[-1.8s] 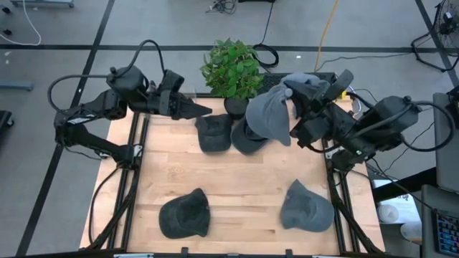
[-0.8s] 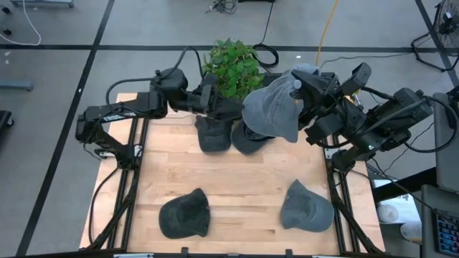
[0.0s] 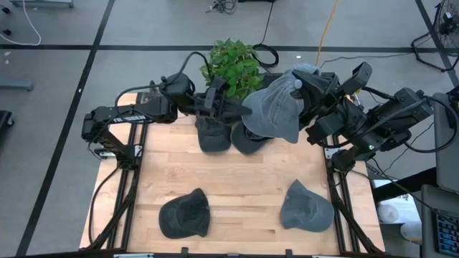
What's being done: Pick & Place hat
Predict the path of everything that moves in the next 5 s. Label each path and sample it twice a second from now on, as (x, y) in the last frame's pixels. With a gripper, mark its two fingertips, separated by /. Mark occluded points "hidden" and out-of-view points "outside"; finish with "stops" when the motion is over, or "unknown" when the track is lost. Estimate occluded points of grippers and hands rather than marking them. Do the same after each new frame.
grey baseball cap: (278, 105) (275, 108) (273, 104) (253, 95) (234, 87) (226, 86) (225, 81) (228, 82) (228, 78) (230, 79) (235, 85)
robot's left gripper: (253, 117)/(250, 112) (249, 116)/(249, 116) (243, 110)/(243, 110) (201, 96)/(201, 97) (194, 101)/(194, 102) (194, 104)/(194, 105) (197, 98)/(197, 99) (199, 104)/(199, 104) (200, 102)/(200, 102) (200, 102)/(200, 103) (197, 88)/(197, 93)
robot's right gripper: (293, 70)/(293, 70) (292, 72)/(292, 72) (290, 74)/(293, 71) (290, 68)/(301, 57) (286, 87)/(300, 72) (264, 104)/(269, 85) (270, 92)/(270, 77) (265, 87)/(266, 73) (259, 94)/(257, 80) (256, 89)/(255, 85) (261, 84)/(260, 84)

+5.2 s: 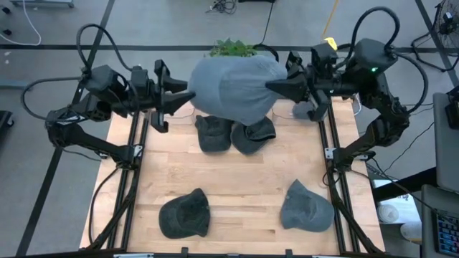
grey baseball cap: (238, 88) (285, 102) (292, 94) (298, 87) (302, 84) (304, 90) (302, 98) stops
robot's left gripper: (194, 84)/(194, 93) (189, 94)/(188, 106) (184, 102)/(182, 113) stops
robot's right gripper: (267, 81)/(266, 81) (279, 75)/(279, 75) (284, 72)/(284, 72) (294, 61)/(294, 61) (304, 58)/(304, 58) (305, 67)/(305, 66) (302, 77)/(302, 77) (305, 84)/(305, 84) (306, 89)/(307, 88) (309, 85)/(317, 80) (314, 88)/(325, 81)

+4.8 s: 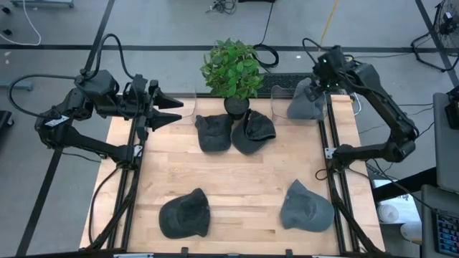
grey baseball cap: (306, 208) (306, 208) (306, 208) (306, 208) (306, 208) (306, 208) (307, 209) (307, 211) (308, 212) (301, 210) (280, 190)
robot's left gripper: (184, 105)/(182, 116) (184, 105)/(182, 117) (184, 105)/(182, 117) (184, 111)/(180, 123) stops
robot's right gripper: (313, 85)/(324, 79) (307, 91)/(317, 83) (284, 118)/(288, 107) (286, 153)/(287, 141) (302, 170)/(302, 159) (299, 178)/(299, 166) (297, 186)/(297, 175) (298, 193)/(298, 184) (300, 190)/(301, 186) (293, 189)/(293, 189) (281, 174)/(281, 174)

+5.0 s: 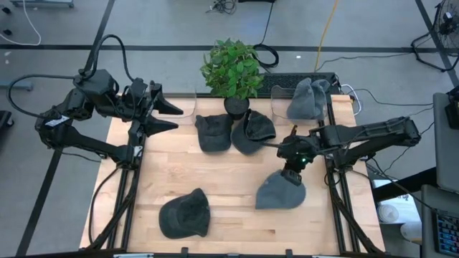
grey baseball cap: (280, 190) (267, 159) (253, 129) (242, 103) (240, 94) (238, 92) (238, 96) (232, 102) (210, 124) (207, 145) (216, 148)
robot's left gripper: (183, 113)/(178, 125) (184, 111)/(179, 125) (183, 104)/(180, 120) (190, 97)/(188, 112) (210, 102)/(210, 117) (227, 106)/(228, 121) (234, 112)/(234, 119) (215, 119)/(215, 119) (189, 135)/(189, 135) (179, 151)/(179, 151) (192, 153)/(192, 153)
robot's right gripper: (281, 174)/(281, 174) (262, 152)/(262, 152) (266, 120)/(266, 120) (272, 82)/(272, 82) (270, 67)/(270, 67) (270, 66)/(270, 66) (270, 67)/(270, 67) (269, 80)/(269, 78) (275, 111)/(269, 101) (265, 112)/(259, 105) (252, 112)/(248, 107)

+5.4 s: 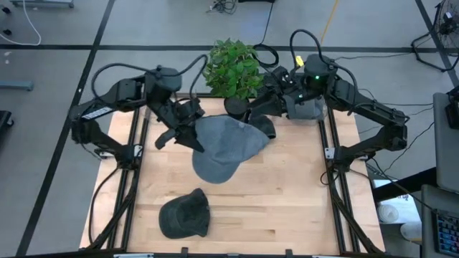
grey baseball cap: (227, 146) (230, 146) (233, 145) (235, 139) (244, 124) (276, 106) (284, 84) (298, 55) (300, 59) (299, 70) (296, 86)
robot's left gripper: (203, 151)/(203, 151) (213, 150)/(213, 151) (213, 150)/(213, 150) (214, 148)/(213, 149) (215, 140)/(212, 144) (199, 132)/(194, 136) (187, 123)/(183, 128) (191, 103)/(189, 110) stops
robot's right gripper: (252, 110)/(249, 106) (247, 125)/(243, 121) (244, 136)/(241, 134) (243, 131)/(243, 131) (260, 108)/(260, 108) (281, 95)/(281, 95) (286, 65)/(286, 65) (301, 37)/(301, 37) (296, 37)/(296, 37) (293, 51)/(293, 51) (288, 68)/(288, 68)

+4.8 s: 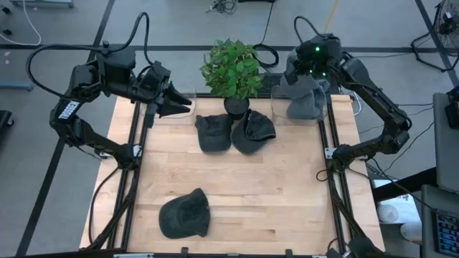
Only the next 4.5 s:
grey baseball cap: (298, 77) (294, 96) (293, 100) (291, 98) (291, 98) (292, 98) (292, 98) (292, 98) (292, 98) hidden
robot's left gripper: (191, 104)/(190, 111) (191, 105)/(190, 111) (191, 106)/(189, 113) (191, 107)/(189, 113) (190, 109)/(188, 116) (190, 110)/(188, 116) (190, 109)/(188, 115) (193, 93)/(192, 100) (192, 76)/(192, 83) (192, 80)/(192, 87)
robot's right gripper: (292, 59)/(292, 59) (285, 74)/(285, 74) (286, 82)/(286, 82) (284, 76)/(284, 76) (291, 84)/(291, 84) (292, 77)/(299, 75) (288, 65)/(298, 57) (280, 68)/(283, 56) (263, 98)/(266, 78) (260, 117)/(263, 98)

